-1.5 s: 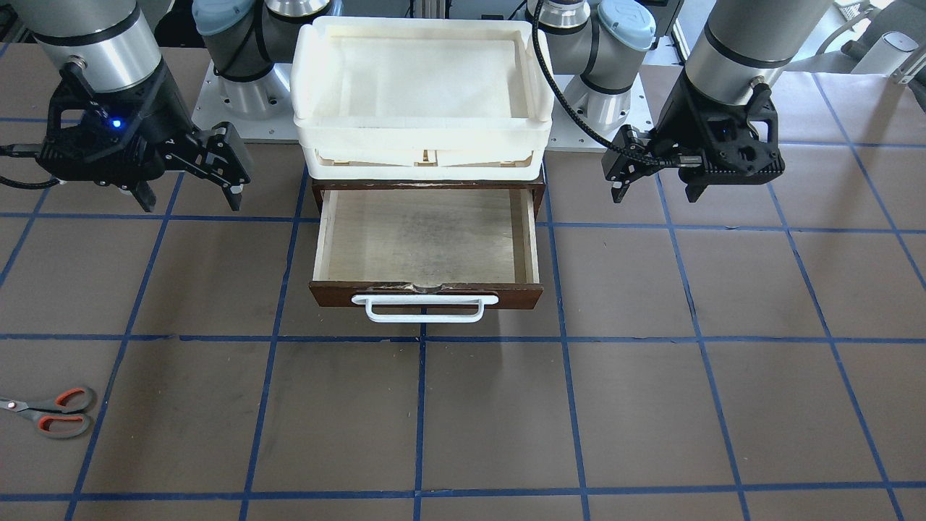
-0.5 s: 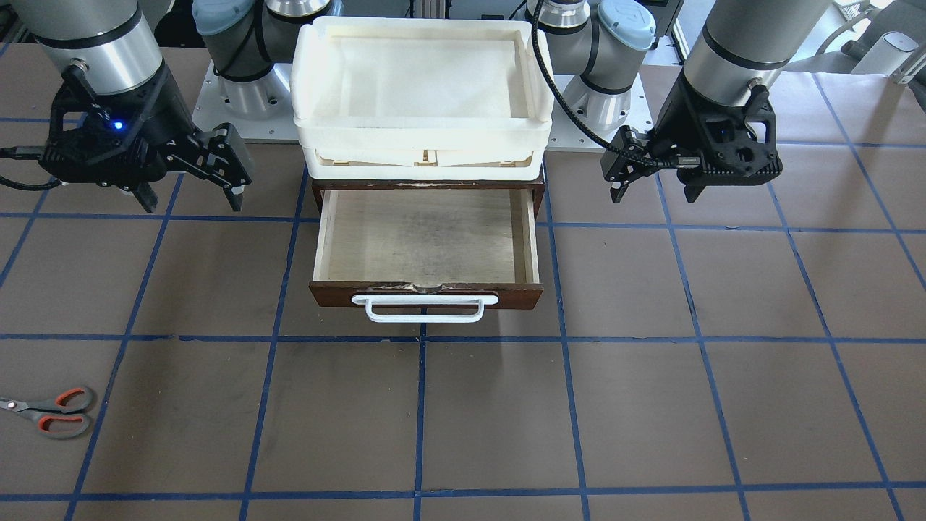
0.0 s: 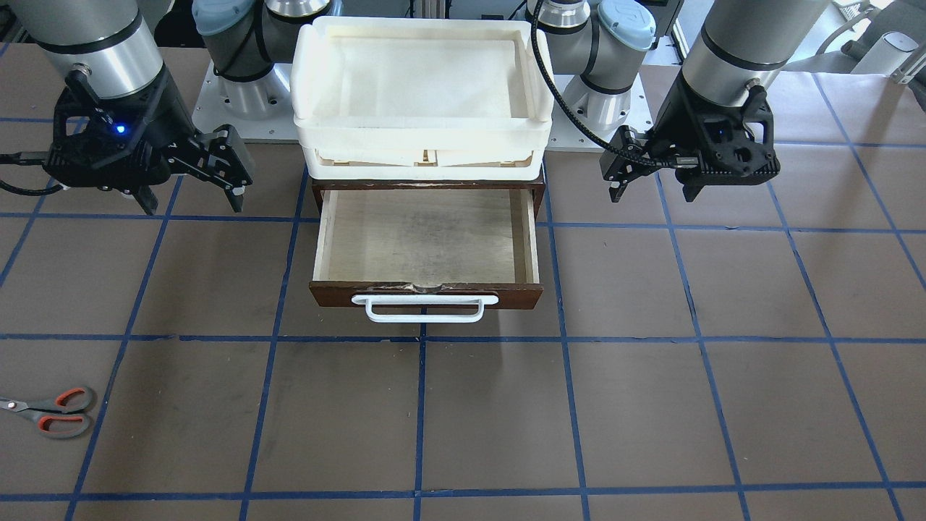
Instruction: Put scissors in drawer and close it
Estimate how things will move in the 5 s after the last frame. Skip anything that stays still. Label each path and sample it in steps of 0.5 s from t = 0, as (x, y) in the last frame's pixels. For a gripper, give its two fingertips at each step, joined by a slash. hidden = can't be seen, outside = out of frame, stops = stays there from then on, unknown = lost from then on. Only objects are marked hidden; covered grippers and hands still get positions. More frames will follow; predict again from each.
orange and grey scissors: (32, 410) (32, 410) (32, 410) (32, 410) (32, 410) (32, 410) (32, 410) (31, 409) (27, 403) (23, 397) (50, 368)
left gripper: (152, 213)/(239, 210) (121, 235)/(200, 222) (90, 257)/(162, 234) (57, 289)/(122, 258) (23, 347)/(79, 317) (5, 400)/(52, 363) (18, 432)/(54, 383) (24, 430)/(52, 386) (17, 422)/(41, 385) (11, 414)/(30, 384) (35, 384)/(50, 359)

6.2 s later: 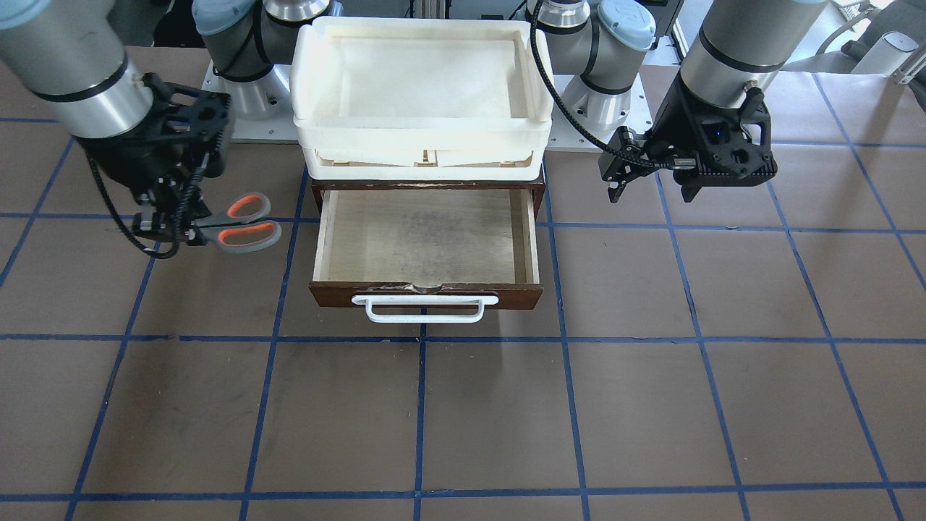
orange and grey scissors: (217, 226) (296, 233) (376, 239) (434, 244) (434, 244) (434, 243) (434, 246) (433, 251) stops
left gripper: (188, 240)/(198, 226) (278, 246)/(284, 232) (368, 252)/(371, 237) (434, 256)/(434, 242) (435, 256)/(435, 242) (435, 256)/(435, 242) (435, 259)/(435, 244) (435, 264)/(435, 249) (434, 269)/(434, 254) (367, 264)/(373, 244) (289, 251)/(306, 228)
right gripper: (612, 201)/(687, 201) (612, 201)/(687, 201) (612, 201)/(687, 201) (612, 200)/(687, 200) (613, 198)/(688, 198) (613, 195)/(688, 195) (615, 196)/(690, 195) (617, 199)/(691, 198) (619, 202)/(693, 201) (623, 210)/(698, 207) (618, 223)/(695, 219)

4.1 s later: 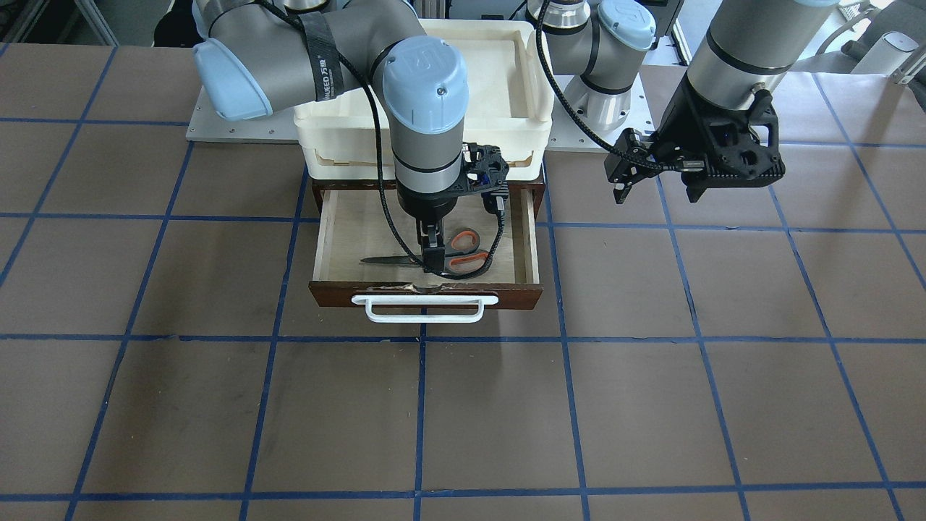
left gripper: (434, 271)/(434, 255) (349, 262)/(357, 241) (282, 244)/(305, 222) (251, 212)/(301, 197) (219, 179)/(297, 172) (207, 166)/(295, 163) stops
right gripper: (619, 203)/(693, 201) (624, 211)/(699, 208) (606, 232)/(684, 228) (550, 273)/(629, 271) (493, 314)/(574, 314) (457, 342)/(540, 342) (433, 361)/(518, 361) (429, 353)/(514, 351) (425, 344)/(511, 341) (425, 339)/(509, 334) (424, 333)/(508, 327)

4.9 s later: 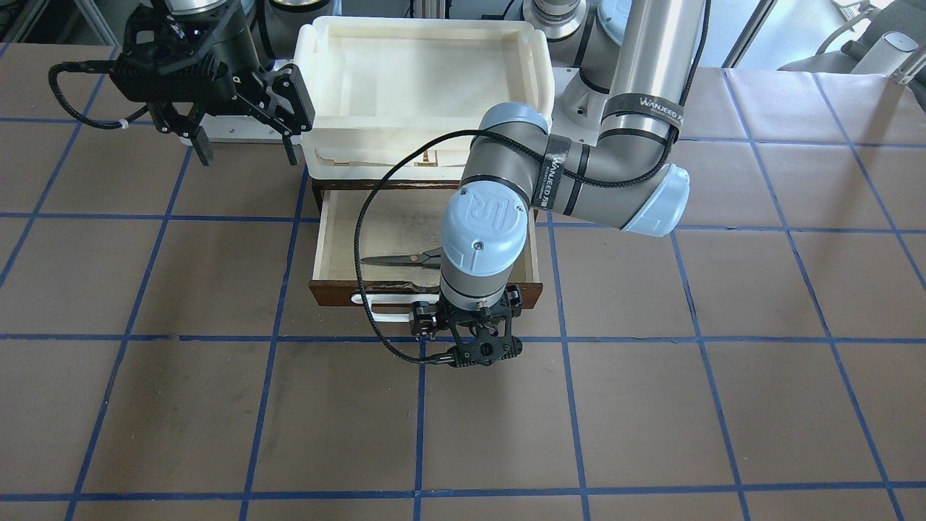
orange and grey scissors: (433, 258) (433, 252) (433, 247) (433, 242) (433, 235) (433, 226) (433, 216) (433, 209) hidden hidden hidden
wooden drawer with white handle: (425, 249) (426, 244) (427, 238) (427, 233) (428, 228) (429, 221) (430, 213) (430, 208) (429, 204) stops
right gripper: (424, 334)/(508, 329) (424, 327)/(509, 320) (423, 320)/(509, 312) (422, 314)/(508, 303) (422, 307)/(508, 296) (425, 295)/(509, 285) (430, 281)/(511, 271) (432, 272)/(512, 262) (434, 267)/(512, 256) (435, 262)/(512, 252) (436, 258)/(512, 248)

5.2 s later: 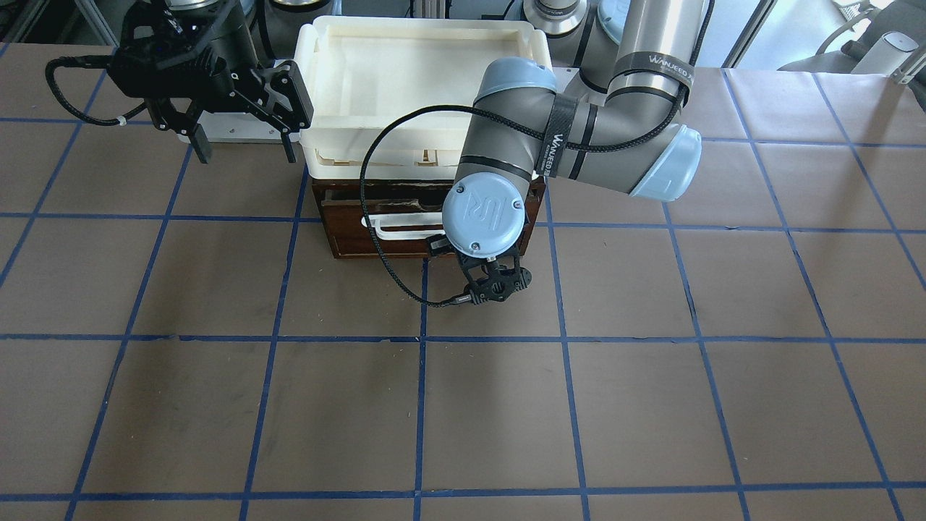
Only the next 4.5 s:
right gripper: (437, 256)/(512, 246) (436, 251)/(511, 241) (435, 246)/(510, 236) (434, 242)/(509, 232) (448, 257)/(525, 252) (466, 272)/(546, 271) (546, 274)/(627, 272) (618, 269)/(700, 269) (642, 235)/(724, 239) (634, 216)/(714, 218)

